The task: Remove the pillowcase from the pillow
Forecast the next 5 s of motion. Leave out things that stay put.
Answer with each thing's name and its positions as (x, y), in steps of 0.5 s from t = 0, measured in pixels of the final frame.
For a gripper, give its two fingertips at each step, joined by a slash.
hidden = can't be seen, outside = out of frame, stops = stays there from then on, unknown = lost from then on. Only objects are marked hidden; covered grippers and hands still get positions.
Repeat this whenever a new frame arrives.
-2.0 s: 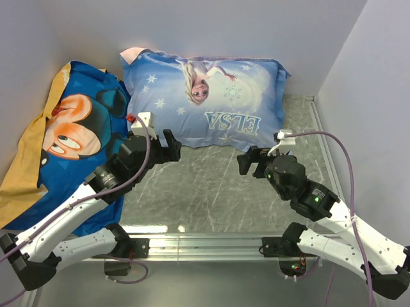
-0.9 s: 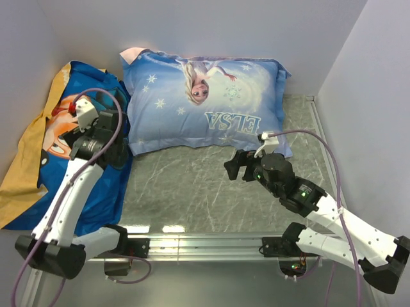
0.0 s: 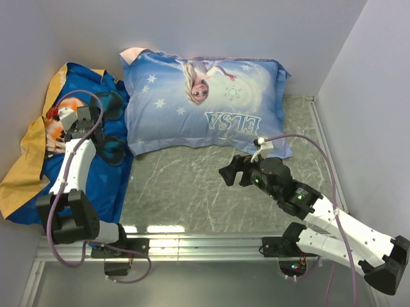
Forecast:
blue and yellow Mickey Mouse pillowcase: (72, 152) (70, 159) (81, 161) (101, 160) (108, 157) (113, 150) (117, 148) (120, 146) (123, 144) (131, 181) (165, 171)
robot's left gripper: (75, 151)/(75, 151) (70, 132)/(70, 132) (85, 117)/(85, 117) (108, 115)/(108, 115) (121, 113)/(121, 113) (132, 111)/(132, 111) (139, 112)/(139, 112) (144, 113)/(144, 113) (149, 106)/(153, 105) (140, 61)/(164, 53) (126, 83)/(150, 74)
robot's right gripper: (220, 170)/(238, 167) (203, 169)/(221, 163) (181, 169)/(200, 159) (155, 195)/(173, 174) (138, 196)/(156, 173) (137, 202)/(156, 178) (141, 209)/(159, 184) (138, 204)/(158, 182) (160, 181)/(160, 181) (180, 169)/(180, 169) (229, 139)/(229, 139)

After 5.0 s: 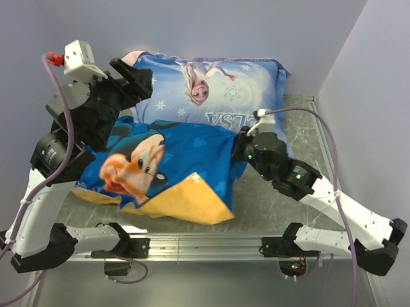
blue and yellow Mickey Mouse pillowcase: (163, 171) (189, 169) (189, 170) (189, 172) (187, 175) (191, 175) (194, 176) (198, 179) (201, 166) (206, 148) (207, 137)
robot's left gripper: (126, 79)/(150, 70) (129, 150)/(152, 141) (110, 175)/(131, 159) (109, 177)/(130, 163) (131, 165)/(131, 165) (134, 164)/(134, 164) (136, 165)/(136, 165) (134, 152)/(134, 152) (150, 145)/(150, 145) (163, 122)/(168, 121) (170, 92)/(183, 90)
robot's right gripper: (226, 140)/(226, 140) (259, 147)/(259, 147) (259, 150)/(261, 151) (253, 149)/(264, 154) (235, 161)/(251, 163) (242, 184)/(260, 187) (245, 193)/(247, 194) (261, 170)/(261, 170) (253, 143)/(253, 143) (257, 112)/(257, 112) (254, 92)/(254, 92)

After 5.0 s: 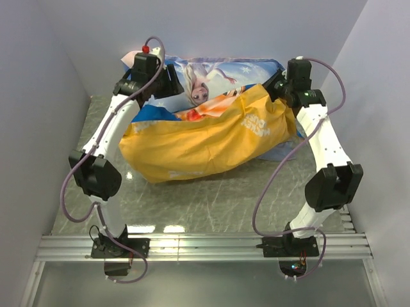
blue and yellow Mickey Mouse pillowcase: (208, 136) (208, 129) (209, 124) (208, 123) (207, 123) (202, 126) (207, 132) (207, 134) (206, 134) (212, 135) (221, 136)
robot's left gripper: (171, 93)/(184, 90) (145, 66)/(164, 63) (127, 124)/(149, 117) (118, 142)/(141, 135) (144, 140)/(152, 139) (147, 131)/(147, 131) (149, 130)/(149, 130) stops
robot's right gripper: (254, 92)/(254, 92) (252, 85)/(252, 85) (254, 84)/(254, 84) (258, 85)/(258, 85) (260, 88)/(260, 88) (268, 92)/(275, 100) (269, 87)/(284, 99) (269, 71)/(286, 82) (259, 133)/(278, 138) (245, 147)/(264, 152) (267, 124)/(267, 124)

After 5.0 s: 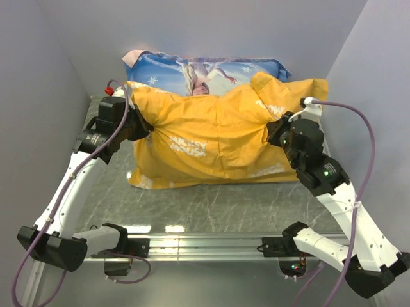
blue and yellow Mickey Mouse pillowcase: (222, 136) (220, 145) (219, 147) (219, 147) (219, 147) (219, 147) (222, 148) stops
robot's left gripper: (152, 128)/(152, 128) (155, 137)/(158, 136) (138, 133)/(155, 128) (135, 153)/(148, 148) (137, 158)/(149, 153) (145, 155)/(145, 155) (141, 157)/(141, 157) (145, 163)/(145, 163) stops
robot's right gripper: (268, 124)/(268, 124) (264, 137)/(268, 139) (257, 132)/(273, 137) (197, 161)/(216, 157) (161, 168)/(179, 162) (182, 162)/(182, 162) (217, 154)/(217, 154) (218, 156)/(218, 156) (198, 160)/(210, 158) (157, 171)/(170, 165) (165, 166)/(184, 159)

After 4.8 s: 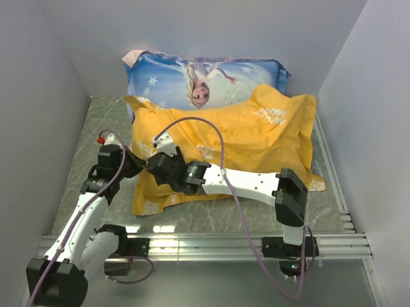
blue and yellow Mickey Mouse pillowcase: (224, 150) (223, 149) (223, 148) (224, 144) (222, 136) (227, 134) (234, 133) (240, 138) (239, 145) stops
white pillow: hidden hidden (220, 146) (222, 143) (226, 135) (234, 133) (241, 133) (244, 138) (242, 145) (240, 146) (239, 146)
robot's left gripper: (145, 163)/(145, 163) (146, 162)/(146, 162) (146, 162)/(146, 162) (141, 162)/(153, 155) (143, 167)/(155, 163) (144, 163)/(144, 163) (142, 154)/(142, 154) (135, 154)/(147, 146) (142, 151)/(155, 150) (161, 154)/(174, 156) (172, 159)/(190, 161)
robot's right gripper: (159, 172)/(175, 165) (162, 166)/(182, 159) (172, 160)/(172, 160) (183, 141)/(183, 141) (193, 119)/(193, 119) (207, 112)/(207, 112) (235, 117)/(235, 117) (229, 133)/(229, 133) (220, 132)/(220, 132) (209, 134)/(209, 134) (205, 134)/(205, 134)

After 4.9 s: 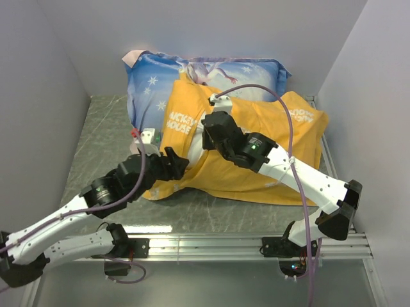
blue and yellow Mickey Mouse pillowcase: (241, 146) (240, 144) (240, 144) (241, 153) (245, 167) (247, 171) (248, 171) (251, 173) (254, 174) (257, 178) (255, 180)
white pillow: (240, 146) (236, 144) (233, 144) (234, 154) (237, 169) (240, 173) (242, 174) (245, 175) (249, 177) (253, 178) (251, 179)
robot's left gripper: (171, 158)/(187, 160) (173, 160)/(175, 159) (151, 147)/(151, 147) (149, 156)/(160, 151) (138, 138)/(154, 133) (149, 137)/(166, 131) (165, 131)/(169, 130) (155, 123)/(155, 123) (157, 122)/(157, 122) (143, 122)/(143, 122) (155, 126)/(165, 123)
robot's right gripper: (205, 134)/(205, 134) (207, 136)/(207, 136) (220, 138)/(220, 138) (223, 144)/(223, 144) (211, 171)/(211, 171) (217, 174)/(217, 174) (218, 175)/(218, 175) (231, 174)/(231, 174) (245, 175)/(245, 175) (273, 163)/(273, 163) (254, 164)/(254, 164)

